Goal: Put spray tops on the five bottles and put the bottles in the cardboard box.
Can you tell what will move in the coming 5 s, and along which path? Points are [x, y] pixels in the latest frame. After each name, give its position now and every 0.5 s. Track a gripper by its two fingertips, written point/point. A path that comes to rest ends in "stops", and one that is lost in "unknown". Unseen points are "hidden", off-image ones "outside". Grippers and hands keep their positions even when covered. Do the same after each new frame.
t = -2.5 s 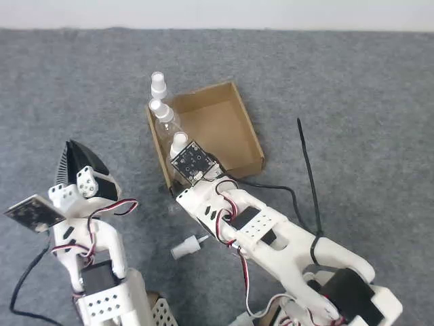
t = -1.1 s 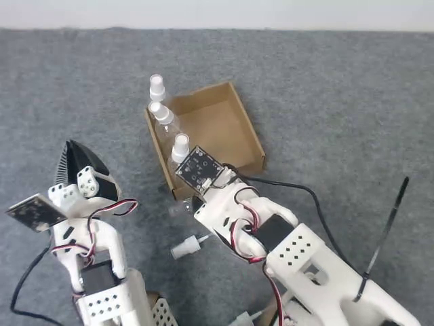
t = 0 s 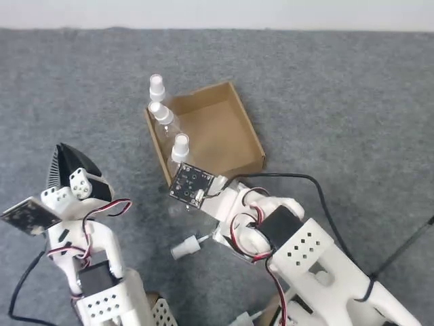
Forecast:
right gripper: [213, 231]/[234, 210] [223, 247]/[240, 223] [227, 256]/[243, 230] [227, 257]/[243, 231] [227, 255]/[244, 229] [228, 258]/[244, 233] [229, 259]/[244, 234] [229, 259]/[244, 234] [229, 259]/[244, 234] [229, 260]/[242, 234] [228, 258]/[240, 233]

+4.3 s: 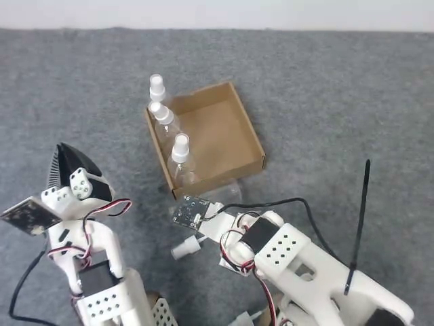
clear plastic bottle: hidden hidden hidden hidden hidden hidden hidden [255, 196] [264, 185] [271, 176] [270, 175]
left gripper: [57, 145]/[61, 143] [57, 145]/[61, 143] [57, 145]/[61, 143] [57, 145]/[61, 143] [57, 145]/[61, 143] [57, 145]/[61, 143] [57, 145]/[61, 143] [57, 145]/[61, 143] [78, 141]/[82, 139] [111, 158]/[135, 149] [125, 167]/[150, 163]
right gripper: [229, 260]/[243, 234] [229, 259]/[241, 232] [228, 257]/[240, 234] [228, 257]/[241, 236] [229, 258]/[241, 237] [227, 253]/[243, 232] [229, 233]/[251, 215] [241, 204]/[268, 190] [248, 190]/[277, 176] [254, 178]/[284, 165] [254, 177]/[283, 164]

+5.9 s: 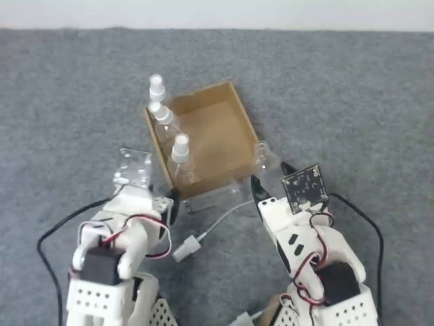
clear plastic bottle: [270, 173] [273, 171] [278, 169] [287, 165] [288, 164] [288, 164] [289, 164] [291, 163] [293, 161] stops
white spray top with tube: [205, 234] [205, 234] [205, 234] [205, 234] [205, 234] [205, 234] [206, 234] [205, 211] [204, 189] [195, 177] [169, 172]
left gripper: [150, 185]/[176, 190] [163, 190]/[190, 197] [173, 198]/[199, 208] [179, 211]/[202, 225] [182, 230]/[200, 246] [182, 240]/[196, 255] [186, 242]/[194, 253] [187, 224]/[197, 234] [188, 205]/[200, 214] [182, 192]/[196, 199] [162, 184]/[177, 187]
right gripper: [252, 175]/[282, 162] [256, 173]/[286, 161] [261, 170]/[291, 160] [270, 164]/[301, 156] [271, 162]/[302, 156] [271, 162]/[302, 156] [272, 162]/[303, 156] [274, 160]/[305, 154] [276, 159]/[308, 153] stops

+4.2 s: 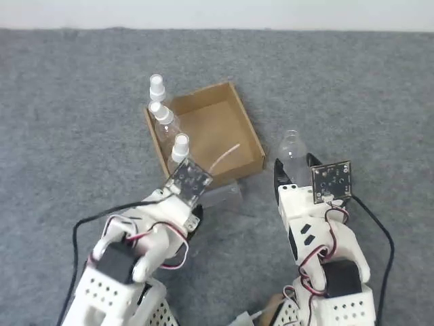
white spray top with tube: [204, 180] [185, 175] [157, 168] [126, 156] [117, 153] [108, 151] [102, 151] [104, 162] [92, 163] [82, 166] [76, 175]
left gripper: [189, 198]/[201, 206] [174, 189]/[188, 194] [151, 180]/[167, 181] [123, 169]/[142, 168] [116, 169]/[135, 166] [110, 170]/[129, 164] [105, 173]/[121, 166] [105, 178]/[119, 169] [99, 175]/[105, 162] [93, 174]/[93, 159] [90, 179]/[86, 163]

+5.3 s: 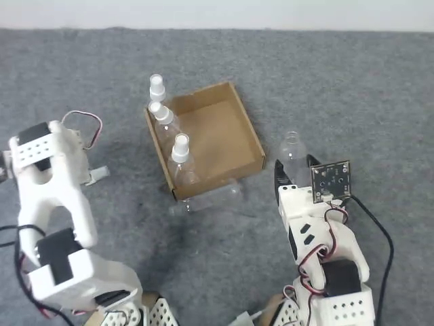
left gripper: [89, 185]/[83, 169] [83, 186]/[77, 164] [74, 186]/[75, 157] [68, 183]/[82, 156] [62, 182]/[85, 162] [62, 178]/[90, 171] [66, 172]/[96, 180] [73, 169]/[100, 184] [81, 166]/[103, 186] [85, 162]/[100, 181] [92, 167]/[106, 185]

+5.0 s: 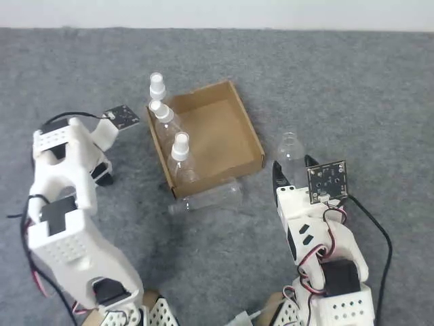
white spray top with tube: hidden hidden hidden hidden hidden hidden hidden [83, 165] [104, 164] [111, 162] [110, 160]
left gripper: [92, 167]/[106, 185] [93, 170]/[103, 187] [92, 182]/[104, 194] [90, 189]/[104, 198] [83, 185]/[98, 190] [77, 180]/[93, 181] [74, 171]/[91, 168] [69, 150]/[85, 141] [83, 137]/[99, 126] [84, 133]/[97, 123] [78, 136]/[90, 125]
right gripper: [275, 161]/[306, 155] [275, 161]/[306, 155] [275, 161]/[306, 155] [275, 161]/[306, 155] [275, 161]/[306, 155] [275, 161]/[306, 155] [275, 161]/[306, 155] [275, 161]/[306, 155] [275, 161]/[306, 155] [275, 161]/[306, 155] [266, 163]/[297, 156]

